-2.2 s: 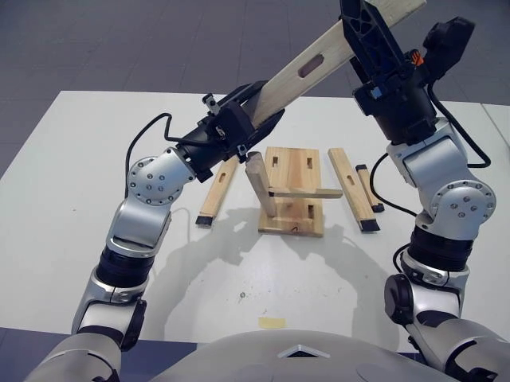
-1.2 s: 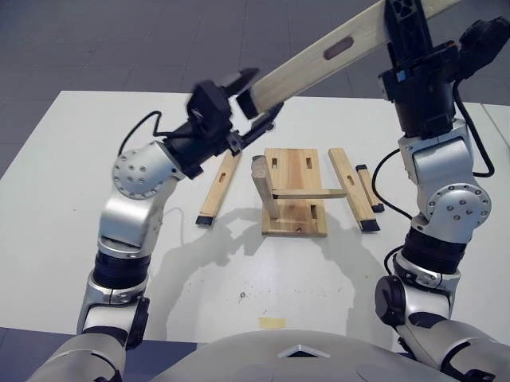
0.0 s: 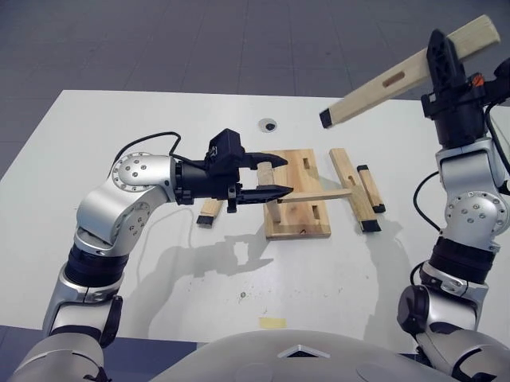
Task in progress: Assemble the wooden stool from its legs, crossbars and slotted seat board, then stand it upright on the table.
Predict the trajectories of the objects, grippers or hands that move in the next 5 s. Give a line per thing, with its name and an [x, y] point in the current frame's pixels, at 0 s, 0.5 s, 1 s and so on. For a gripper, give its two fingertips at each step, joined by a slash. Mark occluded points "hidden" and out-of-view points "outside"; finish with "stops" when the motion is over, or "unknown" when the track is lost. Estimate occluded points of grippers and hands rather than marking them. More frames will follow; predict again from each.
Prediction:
slotted wooden seat board: [293, 192] [293, 184] [292, 176] stops
slotted wooden leg: [269, 194] [281, 185] [282, 174] [282, 174] [282, 175] [281, 175] [281, 177] [280, 179] [281, 174] stops
short wooden crossbar: [313, 196] [320, 178] [317, 162] [317, 162] [316, 162] [316, 162] [314, 165] [312, 169] [315, 162] stops
slotted wooden leg: [402, 76] [384, 136] [355, 146] [348, 148] [346, 147] [345, 147] [342, 151] [340, 158] [345, 146] stops
left gripper: [288, 162]/[293, 189] [296, 147]/[309, 169] [293, 132]/[309, 149] [293, 132]/[309, 150] [293, 132]/[309, 150] [293, 133]/[309, 150] [292, 136]/[307, 153] [290, 139]/[305, 156] [292, 132]/[308, 150] stops
right gripper: [435, 30]/[446, 42] [397, 101]/[413, 106] [355, 117]/[375, 123] [346, 119]/[369, 124] [345, 117]/[368, 121] [345, 116]/[367, 118] [343, 122]/[365, 124] [341, 131]/[362, 132] [351, 73]/[374, 72] [344, 96]/[370, 96] [351, 106]/[371, 108]

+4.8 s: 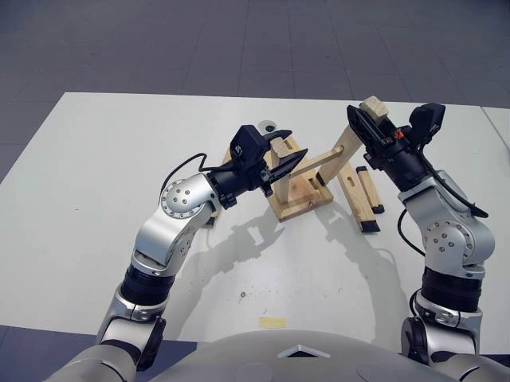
slotted wooden seat board: [291, 176] [291, 176] [291, 176] [290, 177] [289, 174] [289, 173] [289, 171] [284, 168] [293, 171] [300, 168] [306, 158]
slotted wooden leg: [281, 174] [281, 174] [281, 174] [280, 177] [280, 170] [280, 170] [274, 168] [265, 164] [302, 169] [336, 164] [361, 144]
short wooden crossbar: [315, 162] [315, 162] [315, 164] [312, 168] [313, 162] [313, 162] [309, 164] [300, 162] [327, 155] [347, 142] [358, 123]
slotted wooden leg: [345, 146] [345, 146] [345, 150] [342, 156] [344, 150] [344, 150] [343, 153] [335, 154] [351, 140] [359, 123] [358, 104]
slotted wooden leg: [353, 189] [353, 189] [353, 189] [351, 192] [354, 189] [354, 189] [354, 189] [354, 189] [358, 187] [363, 185] [368, 184]
short wooden crossbar: [370, 189] [370, 189] [370, 189] [367, 191] [371, 189] [371, 189] [371, 189] [371, 189] [373, 188] [376, 188] [381, 189]
left gripper: [292, 131]/[308, 149] [292, 131]/[308, 149] [293, 131]/[309, 149] [290, 136]/[306, 153] [273, 151]/[296, 170] [272, 99]/[312, 136] [273, 106]/[314, 138] [190, 56]/[237, 54] [197, 67]/[244, 66] [203, 74]/[249, 74] [207, 77]/[252, 78]
right gripper: [348, 106]/[371, 110] [355, 106]/[371, 104] [354, 115]/[369, 115] [349, 123]/[365, 124] [351, 91]/[367, 91] [406, 0]/[434, 0] [339, 39]/[371, 48] [337, 99]/[345, 95] [335, 113]/[349, 94] [340, 102]/[372, 69] [350, 69]/[410, 28]

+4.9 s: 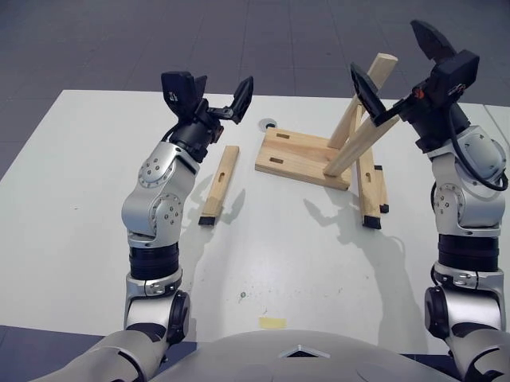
slotted wooden seat board: [304, 158] [311, 157] [317, 155] [323, 154] [323, 153] [325, 152] [326, 152] [325, 151] [325, 151] [324, 149] [321, 150]
slotted wooden leg: [359, 146] [373, 135] [387, 124] [394, 115] [394, 115] [394, 111] [394, 111] [392, 110] [394, 110] [389, 104] [386, 105]
short wooden crossbar: [356, 125] [363, 118] [370, 110] [371, 103] [371, 102] [371, 100] [370, 99] [368, 99] [370, 98] [365, 94] [362, 95]
slotted wooden leg: [358, 106] [357, 98] [357, 91] [354, 83] [353, 83] [351, 82] [350, 81] [348, 81] [350, 80] [343, 77] [339, 78]
slotted wooden leg: [367, 184] [372, 184] [377, 184] [382, 185] [382, 185] [381, 185] [382, 187] stops
short wooden crossbar: [380, 189] [384, 189] [387, 189] [392, 190] [392, 190] hidden [394, 191] hidden [397, 191] stops
left gripper: [206, 76]/[252, 76] [209, 81]/[254, 83] [211, 86]/[255, 89] [212, 90]/[256, 94] [218, 96]/[261, 103] [226, 103]/[266, 116] [212, 100]/[252, 115] [222, 102]/[261, 119] [224, 103]/[264, 120] [233, 107]/[273, 125] [234, 109]/[273, 126]
right gripper: [352, 64]/[412, 21] [343, 89]/[402, 59] [334, 115]/[392, 97] [332, 124]/[392, 115] [320, 151]/[376, 140] [324, 154]/[374, 145] [327, 186]/[380, 173] [343, 167]/[400, 165] [381, 121]/[436, 127] [385, 83]/[431, 85] [396, 67]/[427, 71]

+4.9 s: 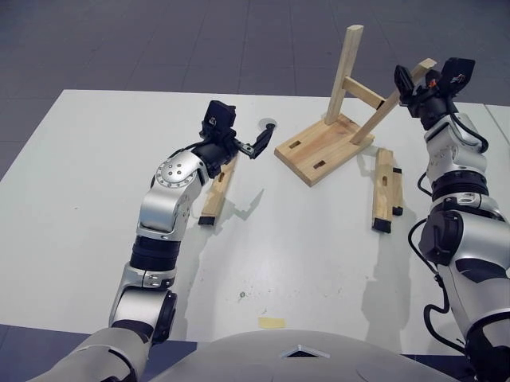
slotted wooden seat board: [324, 149] [311, 154] [301, 169] [291, 185] [281, 201] stops
slotted wooden leg: [390, 104] [374, 107] [356, 116] [338, 125] [320, 134] stops
short wooden crossbar: [366, 94] [349, 98] [329, 111] [310, 123] [290, 136] stops
slotted wooden leg: [343, 77] [326, 81] [303, 98] [280, 114] [257, 131] stops
slotted wooden leg: [383, 189] [383, 189] [383, 189] [383, 189] [383, 189] [383, 189] [381, 189] [377, 188] [374, 188] [369, 186] [368, 186]
short wooden crossbar: [397, 191] [397, 191] [397, 191] [397, 191] [398, 191] [397, 191] [397, 191] [397, 191] [401, 183] [419, 140] [360, 31]
left gripper: [234, 108]/[273, 125] [235, 111]/[273, 129] [230, 116]/[268, 133] [226, 121]/[263, 137] [221, 126]/[258, 141] [192, 139]/[231, 147] [177, 146]/[217, 151] [181, 147]/[221, 153] [182, 143]/[221, 148] [172, 113]/[213, 113] [199, 25]/[244, 25]
right gripper: [398, 66]/[430, 71] [390, 72]/[413, 74] [384, 60]/[407, 58] [377, 47]/[402, 42] [371, 34]/[397, 26] [389, 135]/[433, 134] [394, 199]/[448, 200] [385, 205]/[428, 204] [387, 200]/[412, 200] [409, 163]/[429, 163] [354, 64]/[379, 55]

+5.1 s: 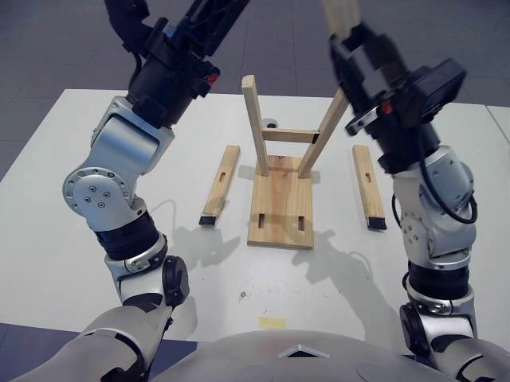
short wooden crossbar: [338, 0] [265, 58] [267, 58] [190, 58] [186, 117] [205, 161] [210, 163] stops
left gripper: [209, 0]/[255, 0] [249, 0]/[273, 0] [249, 0]/[269, 0] [151, 3]/[173, 2] [151, 77]/[168, 76] [182, 130]/[194, 130] [194, 133]/[205, 134] [200, 137]/[210, 138] [192, 126]/[208, 126] [186, 89]/[216, 89] [188, 90]/[227, 92]
right gripper: [333, 36]/[360, 24] [280, 104]/[300, 85] [280, 105]/[300, 86] [291, 110]/[320, 87] [292, 118]/[339, 86] [290, 122]/[346, 85] [290, 123]/[345, 85] [290, 121]/[345, 83] [290, 119]/[345, 81] stops

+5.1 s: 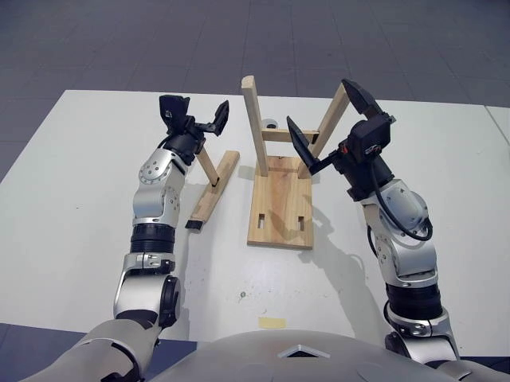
slotted wooden leg: [214, 189] [214, 189] [214, 189] [214, 189] [215, 189] [215, 189] [206, 162] [142, 17] [312, 48] [332, 75] [332, 78]
short wooden crossbar: [207, 165] [214, 166] [214, 167] [210, 165] [214, 165] [213, 165] [204, 139] [141, 2] [295, 31] [316, 60] [316, 66]
left gripper: [189, 98]/[228, 100] [181, 84]/[222, 84] [212, 104]/[250, 111] [199, 99]/[239, 104] [178, 172]/[214, 187] [196, 199]/[222, 211] [185, 175]/[205, 183] [127, 42]/[157, 45] [260, 72]/[279, 101] [279, 92]/[294, 123] [279, 95]/[294, 126]
right gripper: [287, 116]/[342, 79] [286, 117]/[340, 80] [284, 119]/[339, 81] [283, 121]/[336, 84] [285, 128]/[340, 97] [283, 129]/[337, 97] [296, 114]/[349, 90] [362, 46]/[398, 53] [398, 0]/[408, 4] [371, 0]/[384, 11] [390, 12]/[399, 26]

